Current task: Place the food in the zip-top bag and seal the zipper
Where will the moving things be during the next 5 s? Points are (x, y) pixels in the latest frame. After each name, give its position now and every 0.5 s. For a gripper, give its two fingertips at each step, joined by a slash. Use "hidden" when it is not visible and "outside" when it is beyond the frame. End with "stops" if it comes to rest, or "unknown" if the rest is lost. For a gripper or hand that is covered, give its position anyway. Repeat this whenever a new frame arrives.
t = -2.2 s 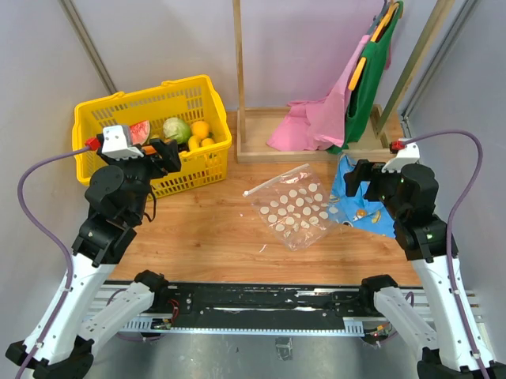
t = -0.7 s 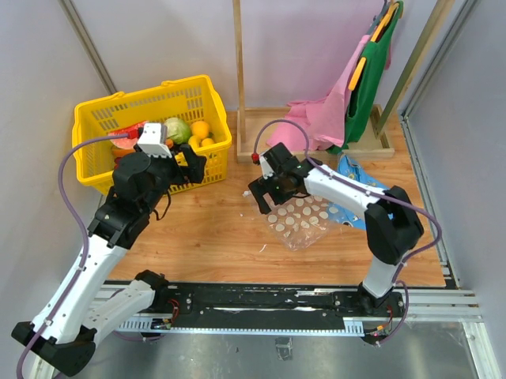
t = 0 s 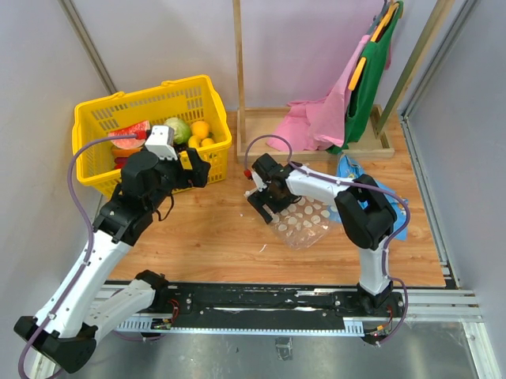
clear zip-top bag with white dots: (294, 207) (297, 209) (300, 215) (294, 218) (289, 217) (285, 214) (279, 206) (261, 191) (255, 179) (271, 182) (274, 186)
robot's left gripper: (180, 162)/(209, 163) (184, 166)/(212, 166) (186, 170)/(214, 169) (193, 175)/(219, 171) (223, 192)/(241, 186) (240, 199)/(251, 194) (248, 193)/(249, 193) (251, 167)/(252, 167) (258, 174)/(259, 175) (264, 190)/(265, 190) (264, 194)/(265, 195)
robot's right gripper: (268, 222)/(284, 208) (272, 218)/(273, 216) (271, 220)/(271, 220) (273, 220)/(274, 220) (273, 221)/(274, 220) (271, 222)/(271, 221) (272, 220)/(274, 216) (274, 203)/(292, 183) (281, 174)/(308, 167) (287, 174)/(312, 179) (295, 172)/(318, 182)

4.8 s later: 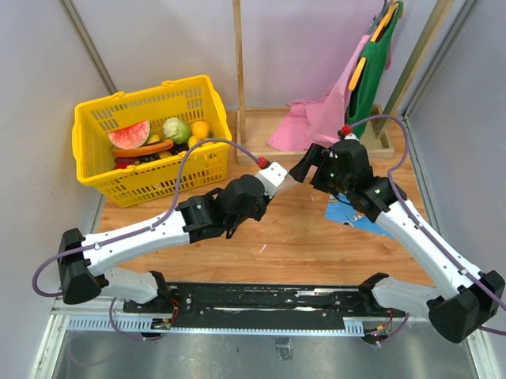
clear zip-top bag with white dots: (273, 189) (275, 178) (276, 174) (276, 174) (276, 175) (275, 177) (273, 179) (273, 180) (274, 179) (290, 170) (296, 169)
robot's left gripper: (265, 195)/(266, 195) (265, 193)/(266, 194) (264, 192)/(265, 193) (264, 192)/(265, 193) (264, 192)/(265, 193) (265, 193)/(266, 194) (268, 197)/(269, 198) (269, 199)/(270, 200) (269, 198)/(270, 199) (269, 185)/(284, 198) (269, 172)/(292, 180)
robot's right gripper: (292, 171)/(315, 180) (302, 176)/(322, 188) (300, 173)/(319, 187) (296, 168)/(312, 183) (293, 166)/(308, 181) (288, 170)/(302, 186) (284, 172)/(298, 187) (281, 176)/(294, 190) (287, 184)/(289, 185) (296, 171)/(296, 171) (297, 164)/(297, 164)

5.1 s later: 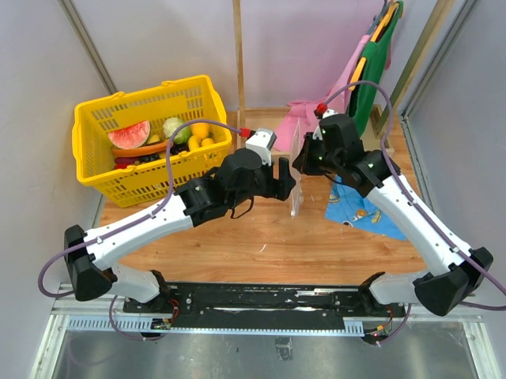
clear zip-top bag with white dots: (296, 169) (294, 176) (290, 180) (288, 186) (290, 189) (290, 181) (290, 171) (293, 174) (297, 186) (296, 183) (295, 181)
robot's left gripper: (271, 173)/(295, 180) (272, 179)/(291, 181) (270, 180)/(282, 181) (277, 184)/(277, 184) (278, 184)/(278, 184) (273, 184)/(273, 184) (264, 184)/(264, 184) (266, 184)/(272, 185) (271, 171)/(289, 174) (275, 170)/(275, 170) (279, 172)/(279, 172)
robot's right gripper: (294, 164)/(295, 164) (291, 169)/(291, 169) (289, 170)/(290, 170) (286, 178)/(290, 177) (276, 187)/(287, 184) (295, 182)/(296, 182) (323, 168)/(324, 168) (312, 174)/(313, 173) (304, 186)/(305, 186) (311, 192)/(318, 189) (312, 193)/(320, 190)

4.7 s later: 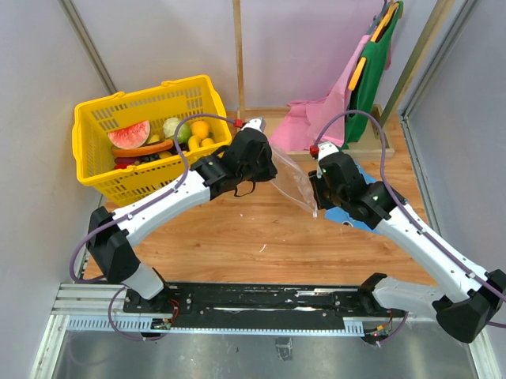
clear zip-top bag with white dots: (294, 179) (295, 182) (297, 181) (301, 179) (307, 177) (307, 177) (307, 177) (307, 175) stops
green cabbage: (176, 130) (176, 130) (176, 130) (176, 130) (176, 130) (176, 130) (177, 131) (177, 131) (178, 131) (181, 123) (184, 112)
robot's left gripper: (276, 170)/(276, 170) (278, 175)/(278, 175) (270, 182)/(270, 182) (265, 179)/(275, 180) (235, 151)/(260, 151) (167, 129)/(196, 122) (146, 129)/(172, 121) (159, 131)/(182, 122) (168, 133)/(185, 124) (173, 128)/(182, 123) (172, 111)/(181, 106)
robot's right gripper: (316, 195)/(323, 193) (314, 189)/(315, 188) (328, 176)/(329, 176) stops

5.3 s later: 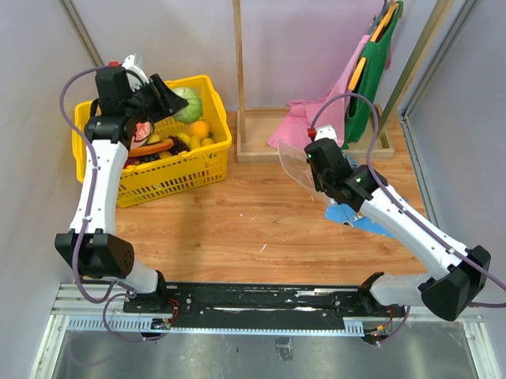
clear zip-top bag with white dots: (305, 171) (301, 170) (299, 174) (297, 177) (295, 177) (294, 179) (295, 180) (295, 182) stops
green cabbage: (186, 105) (230, 132) (263, 157) (277, 172) (278, 177) (280, 178) (288, 179) (296, 179) (303, 180) (301, 188) (301, 189)
robot's left gripper: (177, 107)/(187, 102) (221, 132)/(230, 127) (261, 156)/(269, 150) (269, 176)/(277, 170) (269, 180)/(278, 173) (267, 182)/(284, 169) (263, 179)/(281, 168) (258, 180)/(282, 168) (251, 167)/(276, 158) (202, 145)/(228, 135) (148, 137)/(173, 124)
robot's right gripper: (324, 176)/(325, 176) (317, 176)/(318, 176) (310, 178)/(311, 178) (304, 177)/(305, 177) (295, 177)/(295, 177) (294, 177)/(295, 177) (294, 178)/(294, 178) (291, 179)/(292, 179) (295, 176)/(296, 176) (302, 173)/(303, 173) (304, 173)/(305, 173)

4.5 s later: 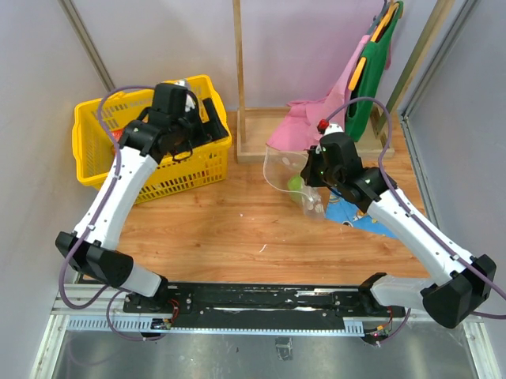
bunch of red berries with green leaves: hidden hidden hidden hidden hidden hidden hidden hidden hidden (181, 148) (180, 134)
robot's left gripper: (200, 143)/(226, 133) (146, 138)/(172, 125) (147, 154)/(171, 143) (171, 162)/(193, 153) (191, 160)/(212, 153) (187, 168)/(210, 162) (175, 164)/(198, 158) (176, 175)/(195, 169) (186, 172)/(188, 172) (182, 152)/(182, 152) (177, 129)/(177, 129)
robot's right gripper: (302, 173)/(303, 173) (304, 173)/(305, 173) (311, 172)/(312, 172) stops

